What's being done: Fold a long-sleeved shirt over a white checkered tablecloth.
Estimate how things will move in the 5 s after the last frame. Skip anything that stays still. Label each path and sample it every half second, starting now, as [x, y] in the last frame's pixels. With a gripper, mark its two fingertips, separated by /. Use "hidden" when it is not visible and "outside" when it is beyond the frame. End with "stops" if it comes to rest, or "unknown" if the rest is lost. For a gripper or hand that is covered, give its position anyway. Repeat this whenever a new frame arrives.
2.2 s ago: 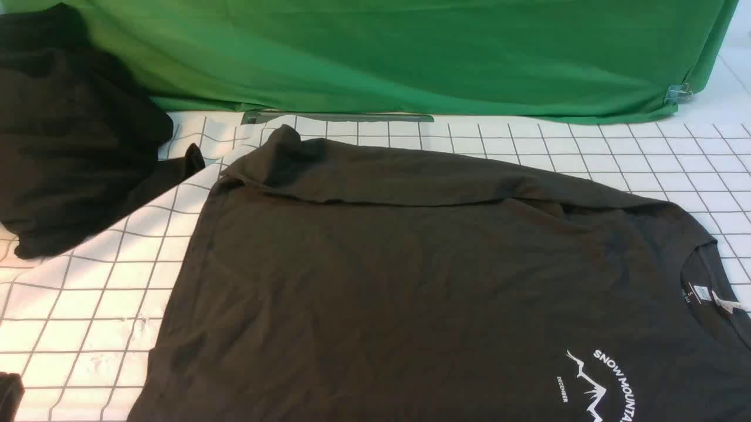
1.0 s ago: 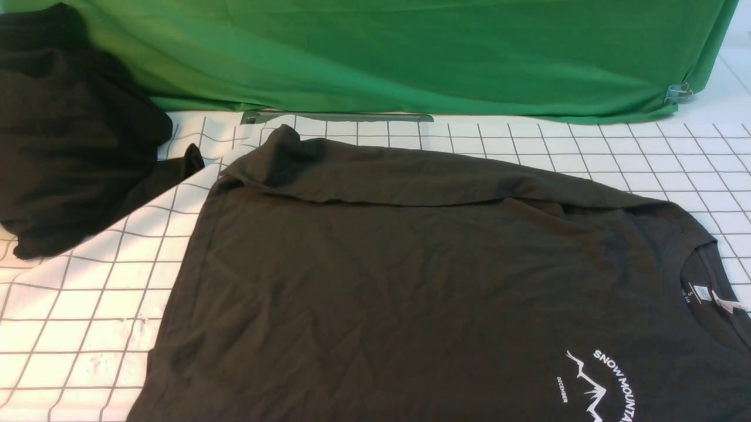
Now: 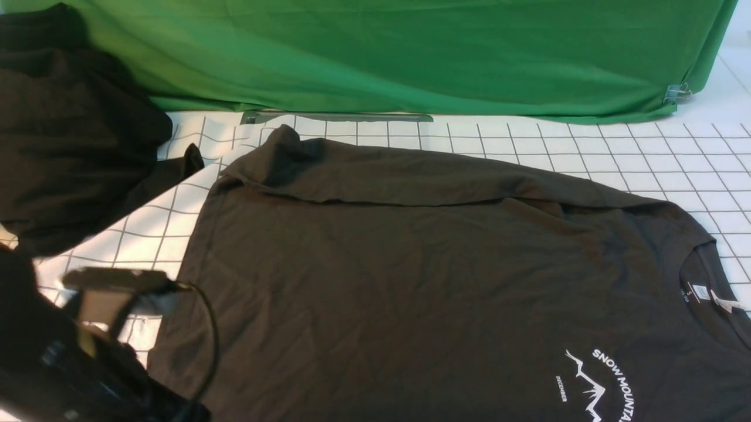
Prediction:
robot's left gripper: outside outside outside [222, 336]/[225, 337] [240, 182]/[242, 183] [245, 188]/[247, 188] [244, 185]/[246, 186] [245, 181]/[247, 182] [243, 190]/[245, 191] [245, 202]/[247, 202] [246, 213]/[249, 214]
robot's right gripper: outside [687, 339]/[688, 339] [682, 325]/[684, 324] [679, 320]/[684, 318] [677, 309]/[683, 307] [655, 391]/[661, 387] outside outside outside outside outside

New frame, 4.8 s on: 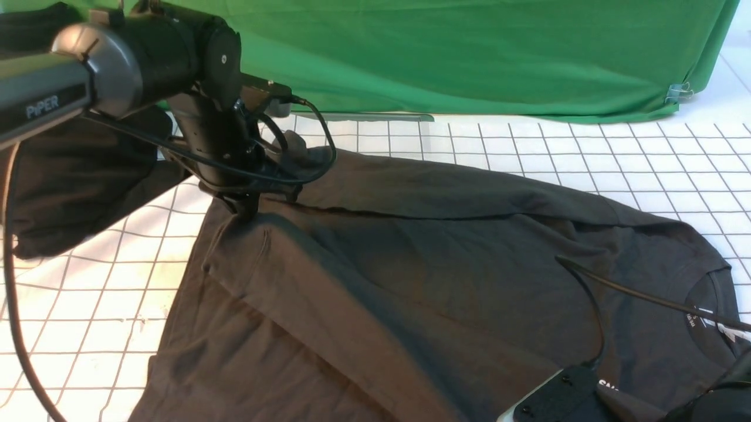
robot's left gripper: [247, 210]/[249, 211] [238, 201]/[255, 208] [214, 150]/[244, 152] [237, 180]/[263, 177] [254, 178]/[265, 176] [248, 106]/[250, 106] [199, 114]/[202, 114] [184, 324]/[187, 324] [185, 390]/[225, 386] [152, 336]/[195, 332] [173, 343]/[208, 353]
robot's right gripper: outside outside [566, 415]/[587, 399] [567, 414]/[588, 398] [561, 407]/[581, 391] [565, 394]/[587, 378] [583, 291]/[607, 275] [587, 271]/[613, 253] [609, 259]/[636, 245] [617, 242]/[644, 229] [618, 244]/[646, 231]

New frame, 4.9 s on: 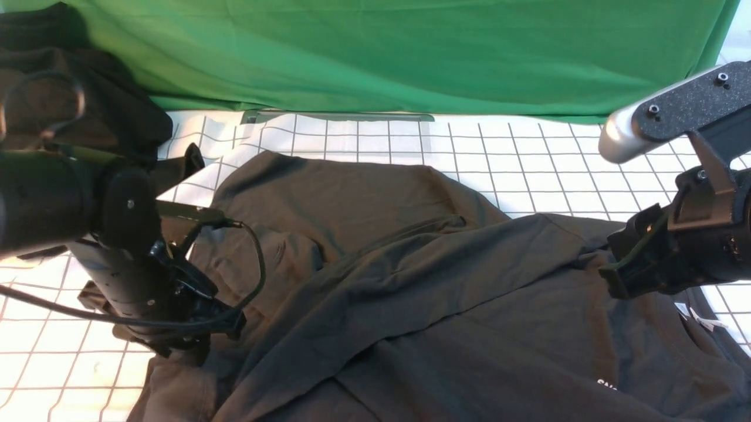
robot's left gripper: [176, 348]/[203, 354] [192, 357]/[226, 369] [199, 366]/[203, 367] [185, 363]/[189, 364] [152, 341]/[188, 346] [188, 328]/[229, 330] [208, 331]/[217, 331] [207, 335]/[217, 335] [205, 333]/[215, 334] [188, 171]/[194, 171] [271, 197]/[271, 197]
robot's right gripper: [618, 244]/[646, 231] [619, 245]/[646, 232] [620, 246]/[648, 233] [697, 231]/[727, 223] [645, 237]/[692, 240] [590, 233]/[632, 238] [589, 232]/[607, 235] [655, 212]/[656, 213] [656, 196]/[672, 200] [715, 132]/[719, 132] [690, 146]/[692, 146]

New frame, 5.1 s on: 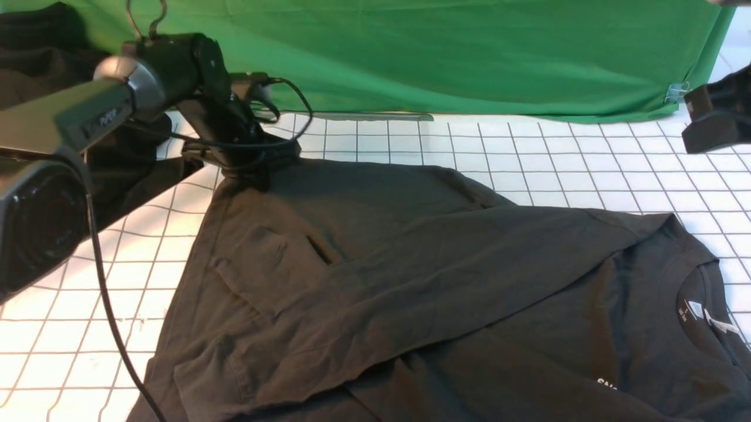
dark grey long-sleeved shirt: [433, 308] [433, 308] [433, 308] [433, 308] [433, 308] [432, 309] [429, 310] [424, 311] [427, 287] [434, 250] [435, 237]
robot's left gripper: [265, 183]/[265, 183] [214, 124]/[214, 124] [159, 303]/[159, 303] outside outside outside outside outside [97, 239]/[101, 238] [189, 138]/[191, 138] [195, 142]/[203, 143]
robot's right gripper: [689, 142]/[691, 142] [707, 171]/[710, 171] outside outside [535, 421]/[550, 401] outside outside outside [559, 281]/[560, 277] [514, 189]/[515, 187] [486, 179]/[499, 163]

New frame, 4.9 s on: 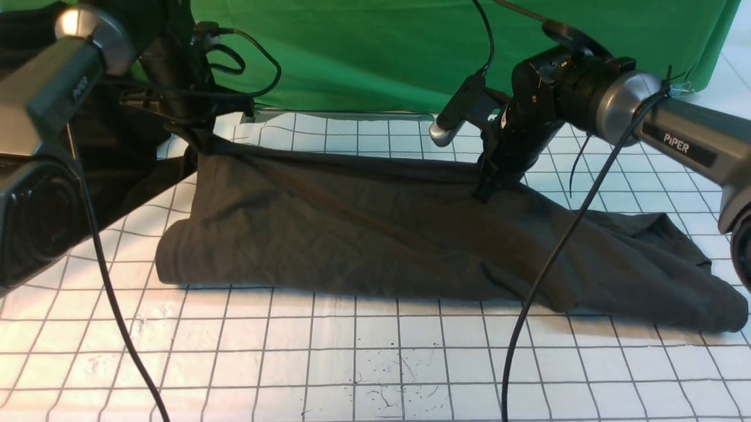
robot's left gripper: [203, 143]/[206, 143] [162, 101]/[210, 105] [211, 206]/[212, 206] [204, 278]/[204, 278] [204, 279]/[204, 279] [204, 280]/[204, 280] [203, 155]/[203, 155] [202, 161]/[223, 160] [210, 158]/[233, 159] [212, 133]/[213, 134] [214, 127]/[215, 127]
robot's right gripper: [491, 180]/[497, 172] [515, 134]/[547, 111] [674, 210]/[681, 208] [643, 269]/[664, 262] [669, 201]/[670, 201] [657, 193]/[680, 186] [650, 103]/[661, 101] [516, 147]/[523, 144] [463, 160]/[481, 151] [461, 166]/[480, 158] [450, 177]/[480, 169]

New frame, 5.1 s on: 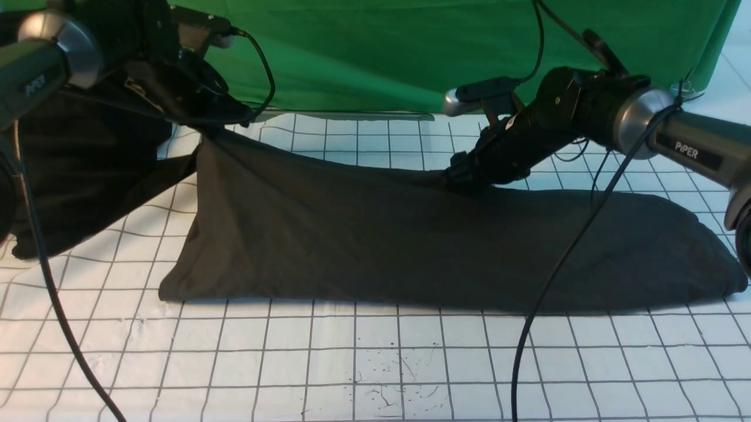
dark grey long-sleeved shirt: [432, 237] [432, 227] [432, 232] [433, 237] [433, 237] [433, 237] [433, 237] [433, 237] [450, 236] [490, 232] [417, 237]
robot's left gripper: [214, 128]/[215, 128] [212, 132]/[214, 132] [204, 123]/[218, 128] [188, 110]/[205, 112] [223, 251]/[223, 251] [242, 189]/[242, 189] [200, 259]/[200, 259] [197, 175]/[197, 175] [177, 136]/[177, 136] [184, 129]/[184, 129] [186, 133]/[186, 133]
robot's right gripper: [450, 188]/[479, 180] [469, 152]/[470, 151] [464, 150]/[483, 144] [616, 85]/[617, 85] [720, 216]/[740, 218] [699, 201]/[747, 204] [686, 237]/[738, 242] [674, 268]/[717, 272] outside [685, 138]/[689, 137] [410, 152]/[414, 151]

